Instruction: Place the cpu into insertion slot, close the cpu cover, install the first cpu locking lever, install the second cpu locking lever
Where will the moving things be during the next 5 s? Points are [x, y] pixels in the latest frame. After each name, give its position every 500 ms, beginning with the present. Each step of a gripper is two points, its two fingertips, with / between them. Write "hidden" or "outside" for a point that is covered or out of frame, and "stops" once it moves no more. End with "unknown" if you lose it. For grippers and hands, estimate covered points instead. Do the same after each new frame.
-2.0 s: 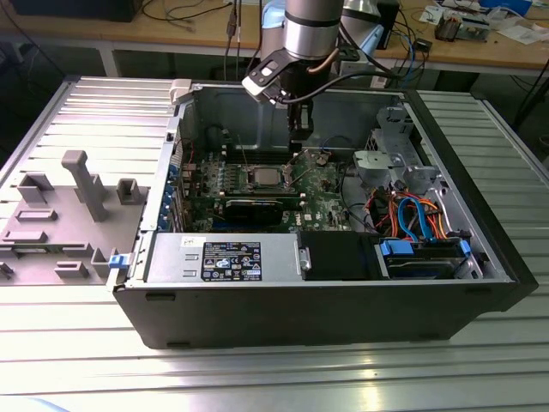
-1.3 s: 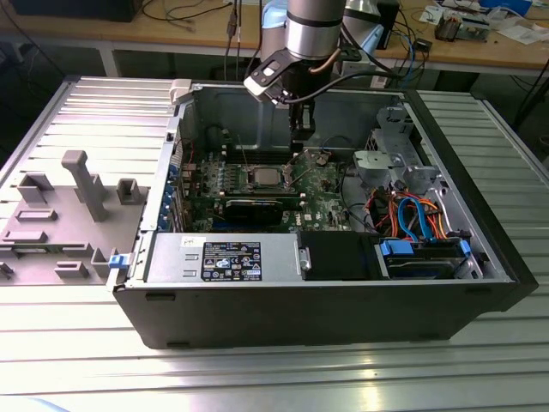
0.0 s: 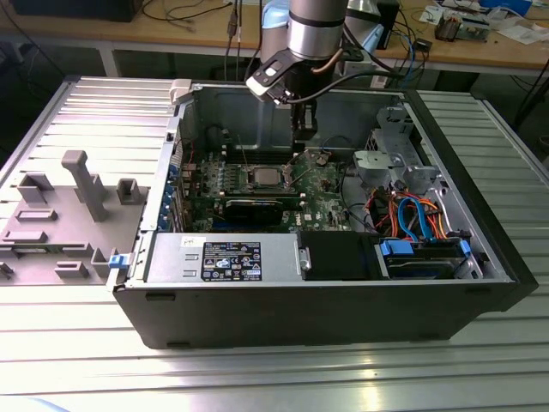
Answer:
gripper: [297, 150]/[297, 150] [298, 150]/[298, 150] [299, 150]/[299, 150] [300, 150]/[300, 150] [302, 150]/[302, 150] [302, 150]/[302, 150] [302, 150]/[302, 150] [303, 150]/[303, 150] [307, 151]/[307, 150] [314, 152]/[314, 151] [318, 153]/[318, 153]

